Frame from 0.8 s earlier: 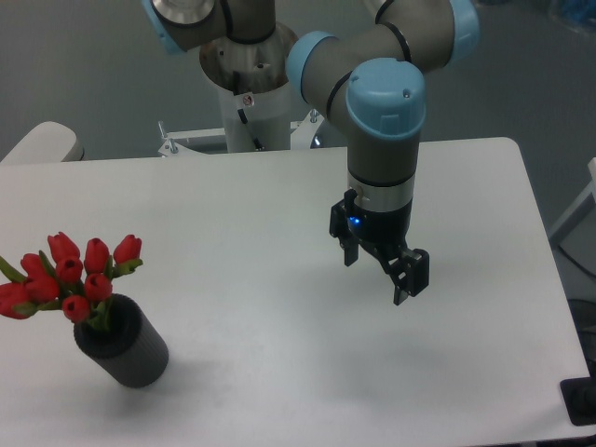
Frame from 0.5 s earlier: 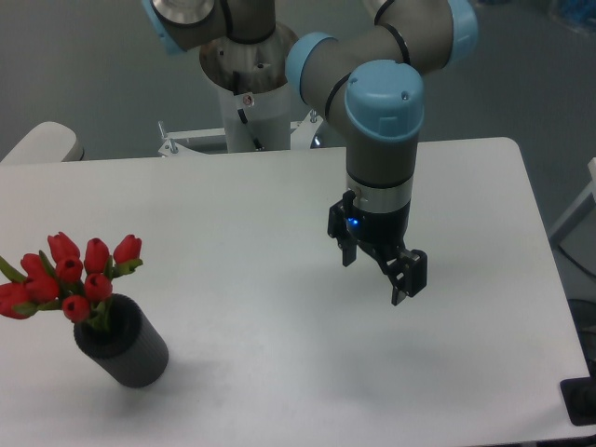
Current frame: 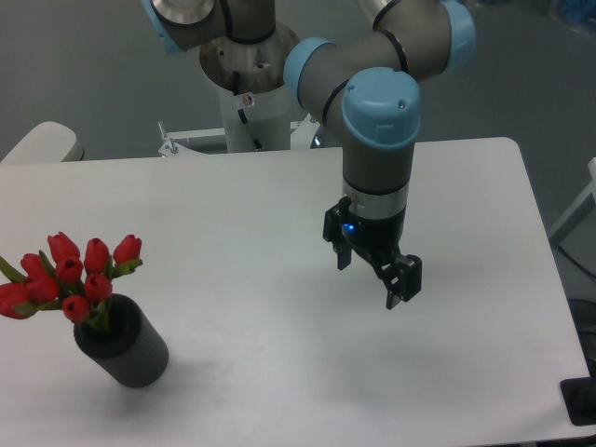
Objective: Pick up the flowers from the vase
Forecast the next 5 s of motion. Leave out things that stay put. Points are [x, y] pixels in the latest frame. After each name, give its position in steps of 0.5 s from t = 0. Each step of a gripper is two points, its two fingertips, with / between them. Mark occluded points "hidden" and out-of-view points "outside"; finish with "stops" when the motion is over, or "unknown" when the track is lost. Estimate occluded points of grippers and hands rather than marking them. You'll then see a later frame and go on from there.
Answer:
gripper: [392, 301]/[347, 265] [361, 317]/[318, 279] [310, 322]/[268, 281] [226, 300]/[192, 254] [173, 318]/[147, 268] [149, 324]/[127, 270] [132, 328]/[114, 274] [131, 325]/[115, 272] [114, 323]/[100, 269] [103, 325]/[91, 272] [91, 325]/[83, 282]

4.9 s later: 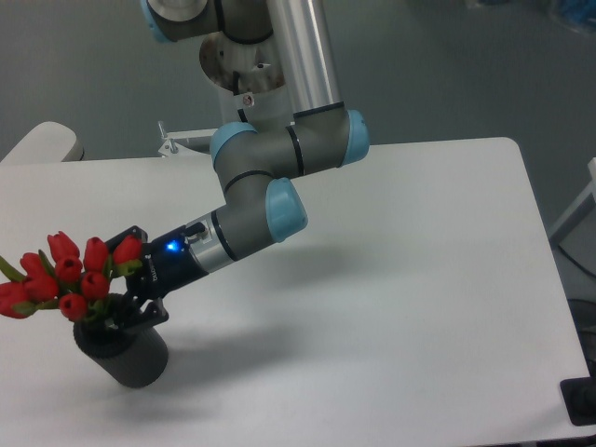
red tulip bouquet: [70, 282] [68, 281] [65, 279] [62, 274] [54, 262] [47, 241] [35, 222] [96, 233] [223, 264] [363, 298] [407, 302]
gripper: [93, 326]/[84, 279] [88, 324]/[82, 292] [91, 325]/[86, 298] [83, 315]/[76, 288] [70, 307]/[61, 279] [61, 288]/[50, 258] [43, 269]/[29, 239] [67, 266]/[51, 238] [236, 294]/[215, 272] [376, 324]/[353, 307] [408, 327]/[385, 311]

